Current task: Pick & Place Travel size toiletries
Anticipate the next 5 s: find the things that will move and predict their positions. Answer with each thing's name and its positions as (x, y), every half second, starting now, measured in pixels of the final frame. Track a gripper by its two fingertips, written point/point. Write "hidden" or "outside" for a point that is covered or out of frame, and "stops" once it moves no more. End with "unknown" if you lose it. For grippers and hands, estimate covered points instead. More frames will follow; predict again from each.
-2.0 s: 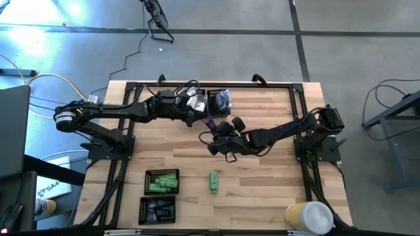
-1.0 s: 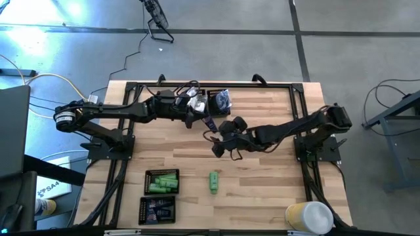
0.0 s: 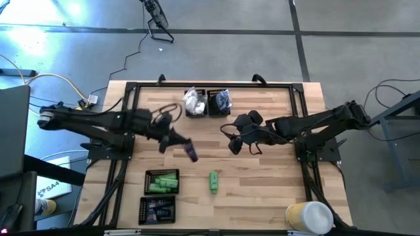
dark blue tube: (190, 151) (175, 186) (168, 200) (164, 207) stops
robot's left gripper: (189, 139)/(189, 139) (175, 175)/(175, 175) (163, 198)/(163, 198) (160, 200)/(160, 200) (163, 202)/(163, 203) (163, 202)/(165, 207) (168, 202)/(168, 202) (175, 191)/(175, 192) (179, 178)/(179, 179) (174, 155)/(173, 155) (167, 146)/(167, 146)
robot's right gripper: (226, 134)/(233, 125) (226, 126)/(234, 118) (227, 120)/(235, 112) (228, 115)/(236, 107) (226, 116)/(234, 108) (226, 118)/(233, 110) (225, 120)/(232, 112) (224, 125)/(230, 117) (223, 134)/(229, 125) (222, 128)/(230, 122) (219, 125)/(228, 121)

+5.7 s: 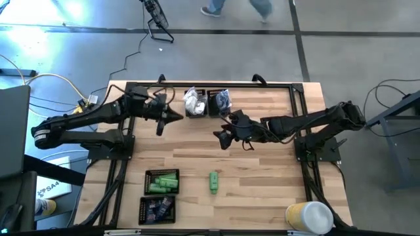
robot's left gripper: (183, 119)/(183, 119) (185, 120)/(185, 120) (184, 122)/(184, 123) (184, 124)/(184, 124) (182, 125)/(182, 125) (182, 125)/(182, 125) (182, 128)/(182, 129) stops
robot's right gripper: (214, 132)/(222, 127) (210, 139)/(217, 132) (198, 152)/(203, 146) (204, 172)/(211, 168) (209, 192)/(217, 189) (209, 181)/(218, 178) (209, 169)/(217, 166) (213, 172)/(219, 169) (214, 186)/(214, 186) (215, 185)/(215, 185) (213, 182)/(213, 182)

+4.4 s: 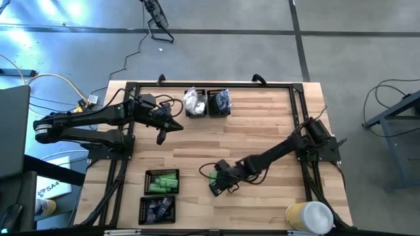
small green bottle: (213, 182) (209, 180) (204, 178) stops
robot's left gripper: (183, 128)/(183, 129) (183, 128)/(183, 129) (183, 128)/(183, 128) (182, 129)/(182, 129) (182, 133)/(182, 133) (184, 133)/(184, 134) (194, 141)/(194, 141) (202, 158)/(202, 158) (209, 160)/(206, 166) (207, 167)/(198, 179) (212, 171)/(203, 183)
robot's right gripper: (215, 187)/(215, 187) (213, 185)/(214, 185) (208, 172)/(208, 172) (210, 161)/(210, 161) (213, 141)/(213, 141) (230, 129)/(230, 129) (246, 123)/(246, 123) (248, 127)/(248, 127) (248, 131)/(248, 131) stops

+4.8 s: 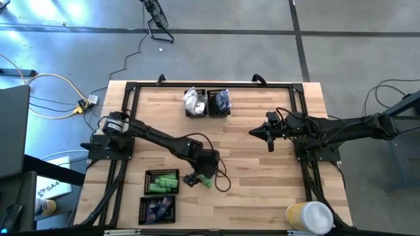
small green bottle: (203, 178) (204, 178) (204, 178) (204, 178) (205, 177) (204, 175) (198, 170) (180, 165) (166, 172) (164, 176) (163, 176)
robot's left gripper: (210, 171)/(200, 183) (210, 172)/(201, 183) (209, 171)/(202, 182) (208, 172)/(202, 180) (208, 173)/(203, 180) (207, 173)/(203, 179) (201, 167)/(199, 174) (181, 163)/(179, 170) (163, 167)/(162, 175) (160, 172)/(160, 180) (159, 174)/(158, 183)
robot's right gripper: (249, 132)/(249, 132) (249, 133)/(249, 133) (249, 133)/(249, 133) (249, 133)/(249, 133) (249, 133)/(249, 133) (249, 134)/(249, 134) (249, 131)/(249, 131) (249, 128)/(249, 128) (250, 125)/(250, 125) stops

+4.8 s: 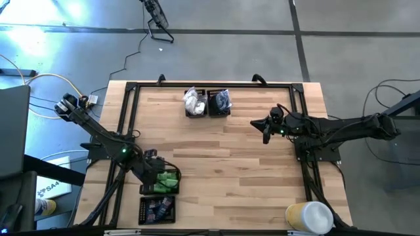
robot's left gripper: (160, 173)/(160, 181) (159, 172)/(158, 184) (171, 168)/(170, 173) (197, 144)/(197, 145) (199, 139)/(199, 140) (199, 137)/(199, 138) (189, 133)/(189, 133) (172, 131)/(172, 131) (161, 130)/(161, 131) (157, 131)/(157, 131) (157, 133)/(157, 134)
robot's right gripper: (250, 122)/(250, 122) (250, 123)/(250, 123) (250, 123)/(250, 123) (250, 123)/(250, 123) (251, 124)/(251, 123) (251, 121)/(251, 121) (252, 122)/(252, 122) (262, 119)/(262, 119) (269, 119)/(269, 119) (273, 118)/(273, 118) (273, 118)/(273, 118)

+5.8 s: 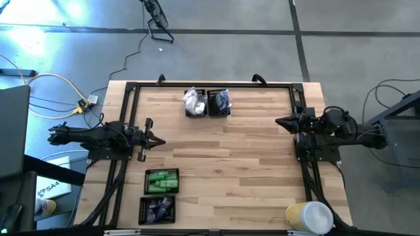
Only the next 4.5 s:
robot's right gripper: (274, 120)/(274, 120) (282, 119)/(282, 119) (281, 120)/(281, 120) (276, 122)/(276, 122) (266, 128)/(266, 128) (263, 129)/(263, 129) stops

